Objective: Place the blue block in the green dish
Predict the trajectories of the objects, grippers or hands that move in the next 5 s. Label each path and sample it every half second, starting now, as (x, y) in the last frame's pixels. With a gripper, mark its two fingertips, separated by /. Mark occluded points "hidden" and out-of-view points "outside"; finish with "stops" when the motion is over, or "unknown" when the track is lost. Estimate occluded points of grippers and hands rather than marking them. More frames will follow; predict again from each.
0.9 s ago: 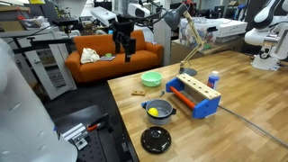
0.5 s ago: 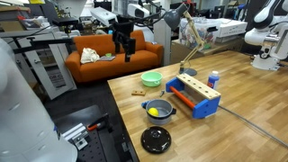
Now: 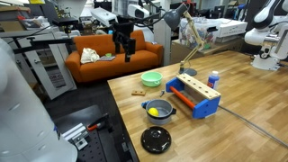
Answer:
gripper: (128, 61)/(118, 53) (132, 69)/(123, 61) (136, 71)/(127, 63) (144, 76)/(135, 69) (153, 84)/(145, 78) (153, 84)/(146, 78) (150, 91)/(143, 84) (149, 96)/(142, 89) (149, 102)/(143, 94) stops

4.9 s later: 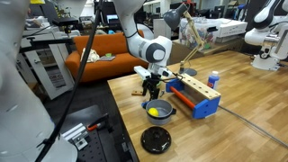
blue block: (149, 103) (149, 103) (149, 102) (150, 97) (148, 78) (143, 63) (144, 62) (146, 63) (150, 67) (153, 71) (153, 77)
gripper: (150, 103)/(144, 96) (150, 105)/(143, 98) (149, 104)/(144, 98) (151, 100)/(148, 97) (149, 78)/(145, 76) (144, 64)/(140, 63) (145, 63)/(141, 62) (148, 61)/(144, 61) (152, 63)/(148, 63) (156, 71)/(152, 71) (153, 77)/(150, 77)

